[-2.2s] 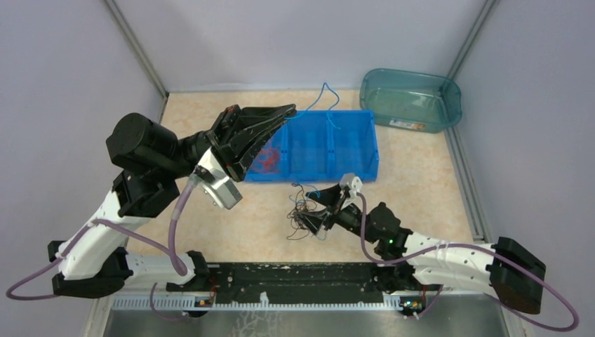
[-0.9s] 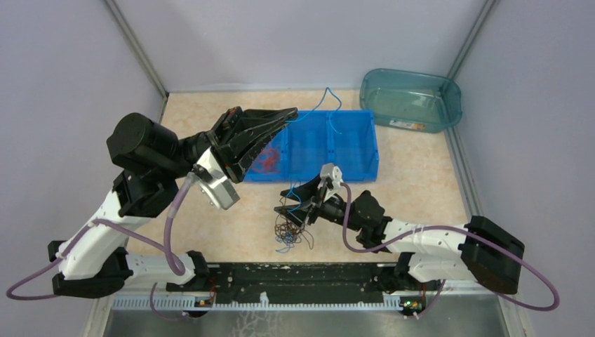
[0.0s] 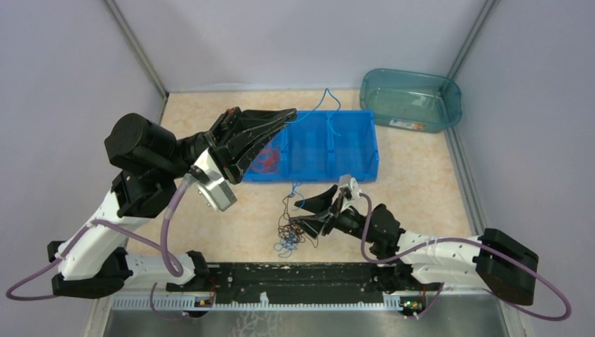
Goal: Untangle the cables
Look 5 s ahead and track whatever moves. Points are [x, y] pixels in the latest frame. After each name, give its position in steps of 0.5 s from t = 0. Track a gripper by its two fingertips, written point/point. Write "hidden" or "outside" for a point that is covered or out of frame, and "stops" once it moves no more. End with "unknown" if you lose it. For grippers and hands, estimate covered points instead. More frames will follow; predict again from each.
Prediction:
tangled cable bundle: [291, 232] [285, 233] [287, 234] [295, 230] [312, 231] [317, 226] [324, 223] [329, 220] stops
blue cable: [311, 128] [311, 128] [311, 128] [311, 127] [303, 102] [314, 94] [323, 93] [325, 97] hidden hidden hidden
blue cable: [286, 246] [282, 240] [283, 240] [293, 233] [307, 234] [308, 229] [316, 225] [323, 222] stops
blue cable: [288, 243] [282, 240] [284, 239] [293, 233] [308, 233] [311, 229] [319, 225] [325, 222] stops
brown cable: [292, 228] [285, 231] [288, 233] [297, 230] [314, 231] [320, 226] [327, 223] [333, 220] stops
robot's left gripper: [297, 113]/[297, 113] [297, 113]/[297, 113] [299, 113]/[299, 113] [297, 111]/[297, 111] [282, 91]/[282, 91] [314, 83]/[314, 83] [315, 85]/[315, 85] [319, 95]/[319, 95] [325, 81]/[325, 81] [313, 118]/[313, 118] [302, 132]/[303, 136]
robot's right gripper: [289, 217]/[294, 203] [276, 218]/[283, 197] [266, 210]/[271, 193] [282, 205]/[282, 205] [301, 205]/[301, 204] [313, 196]/[313, 196] [321, 194]/[321, 194] [325, 193]/[326, 193] stops

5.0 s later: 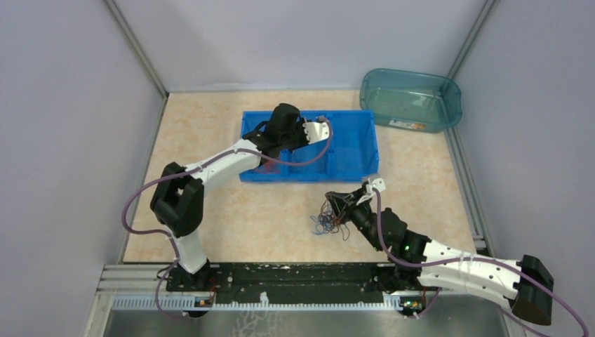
tangled cable bundle: [329, 220] [328, 218] [321, 211] [314, 202] [316, 196] [320, 201] [326, 224] [339, 222] stops
blue cable: [323, 222] [321, 221] [316, 217] [308, 210] [307, 199] [296, 197] [291, 190] [304, 144] [314, 144] hidden hidden
blue cable: [325, 222] [324, 220] [318, 215] [311, 207] [312, 198] [315, 202] [319, 226] [325, 223] stops
brown cable: [333, 220] [331, 218] [325, 211] [318, 202] [319, 198] [323, 204] [326, 229] [344, 226] stops
robot's left gripper: [301, 132]/[303, 137] [301, 126]/[307, 154] [299, 188]/[297, 217] [298, 202]/[298, 228] [305, 202]/[305, 208] [292, 206]/[292, 206] [289, 187]/[289, 187] [301, 144]/[301, 144] [312, 122]/[312, 122] [313, 126]/[314, 129] [305, 113]/[314, 137]
robot's right gripper: [327, 193]/[327, 193] [326, 193]/[326, 193] [311, 180]/[312, 180] [309, 166]/[309, 166] [310, 160]/[311, 159] [329, 162]/[329, 161] [335, 197]/[336, 197] [324, 202]/[329, 200] [327, 196]/[328, 195] [336, 190]/[337, 189] [334, 193]/[343, 191]

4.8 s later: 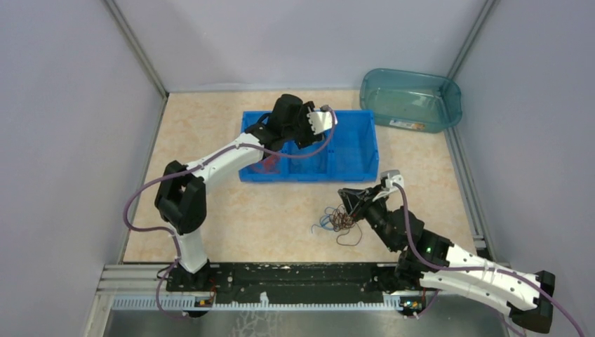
blue cable: [325, 222] [325, 222] [326, 221] [327, 220] [329, 219] [333, 218] [333, 215] [329, 209] [317, 182] [284, 114] [292, 115]
robot's left gripper: [306, 117]/[314, 136] [299, 125]/[306, 153] [292, 164]/[293, 191] [302, 188]/[299, 212] [310, 216]/[306, 236] [317, 224]/[312, 240] [318, 223]/[317, 231] [307, 222]/[307, 222] [291, 138]/[291, 138] [261, 60]/[261, 60] [286, 83]/[286, 83]
robot's right gripper: [339, 190]/[342, 189] [325, 211]/[339, 207] [332, 218]/[339, 216] [335, 210]/[336, 210] [343, 206]/[344, 206] [345, 205]/[345, 205] [346, 205]/[346, 205] [347, 205]/[347, 205] [345, 207]/[346, 207] [340, 211]/[340, 211] [339, 209]/[340, 209]

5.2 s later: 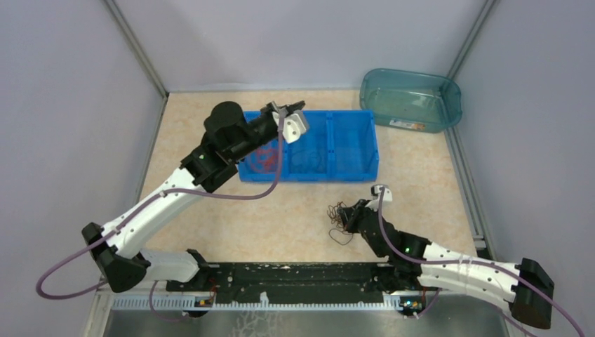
tangled cable bundle: [340, 218] [341, 217] [338, 211] [325, 197] [315, 179] [315, 171] [314, 170] hidden hidden hidden [291, 205]
blue cable: [306, 130] [310, 149] [307, 158] stops
brown cable: [341, 223] [342, 222] [339, 216] [325, 202] [315, 187] [315, 182] [314, 182] [310, 184] [306, 187] [301, 191] [288, 189]
robot's left gripper: [304, 102]/[304, 102] [319, 118]/[319, 118] [312, 101]/[321, 128] [293, 155]/[300, 185] [298, 180]/[304, 203] [300, 185]/[303, 197] [301, 182]/[303, 188] [297, 176]/[297, 176] [276, 147]/[276, 147] [279, 166]/[279, 166] [279, 168]/[279, 168]
robot's right gripper: [339, 208]/[340, 208] [341, 207]/[342, 207] [340, 204]/[340, 204] [329, 187]/[329, 187] [319, 166]/[319, 166] [322, 162]/[322, 161] [320, 161]/[321, 161] [322, 162]/[322, 162] [318, 202]/[325, 197] [313, 210]/[329, 199] [282, 194]/[294, 178]

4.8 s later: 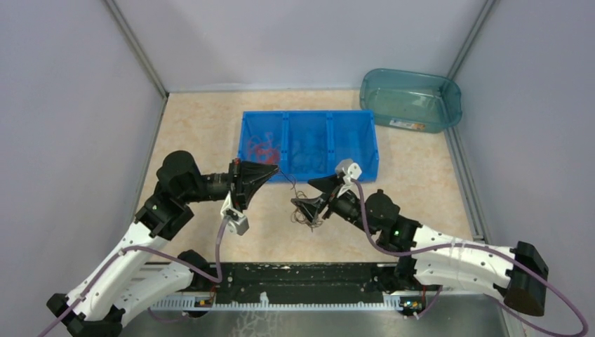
tangled cable bundle: [306, 212] [284, 199] [291, 194] [292, 198] [285, 195] [282, 196] [276, 199] [280, 217] [280, 215] [284, 217] [284, 221]
brown cable: [296, 194] [284, 186] [291, 186] [296, 184] [294, 180] [293, 176] [297, 162] [291, 149] [283, 127] [276, 115] [283, 135]
robot's left gripper: [278, 169]/[278, 169] [284, 165]/[284, 165] [289, 167]/[289, 167] [299, 170]/[299, 170] [303, 166]/[303, 166] [302, 160]/[302, 160] [302, 133]/[302, 133] [297, 98]/[297, 98] [281, 55]/[281, 55] [255, 5]/[255, 5] [281, 72]/[281, 72]
robot's right gripper: [292, 197]/[308, 180] [277, 190]/[284, 179] [279, 184]/[287, 172] [284, 179]/[290, 171] [279, 179]/[284, 172] [275, 183]/[279, 177] [273, 193]/[275, 187] [278, 206]/[281, 202] [286, 214]/[289, 211] [293, 222]/[299, 217] [301, 222]/[310, 206]

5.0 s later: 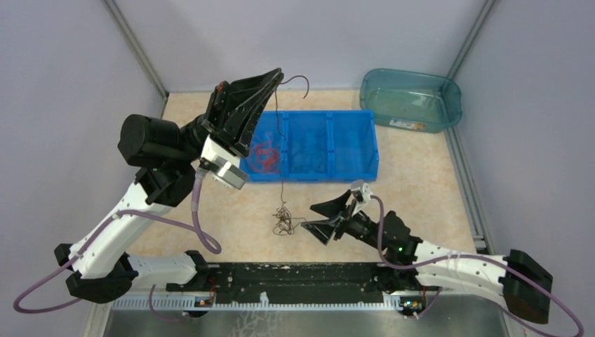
tangled cable bundle: [284, 221] [306, 200] [303, 197] [291, 231] [292, 229] [293, 235] [303, 252] stops
brown cable: [283, 135] [295, 135] [295, 135] [287, 146] [288, 142] [288, 125] [289, 80] [278, 141] [320, 129] [365, 112] [374, 88]
robot's left gripper: [282, 72]/[282, 72] [285, 80]/[285, 80] [283, 80]/[283, 80] [286, 82]/[286, 82] [286, 73]/[286, 73] [280, 36]/[280, 36] outside [270, 66]/[270, 66] [311, 80]/[311, 80] [375, 43]/[375, 43] [374, 25]/[374, 25]
robot's right gripper: [302, 222]/[310, 206] [277, 191]/[292, 171] [280, 196]/[291, 182] [286, 202]/[295, 185] [267, 206]/[270, 200] [278, 220]/[279, 218] [289, 235]/[293, 231] [283, 209]/[291, 200] [310, 170]/[321, 162] [347, 143]/[362, 141] [354, 147]/[370, 146]

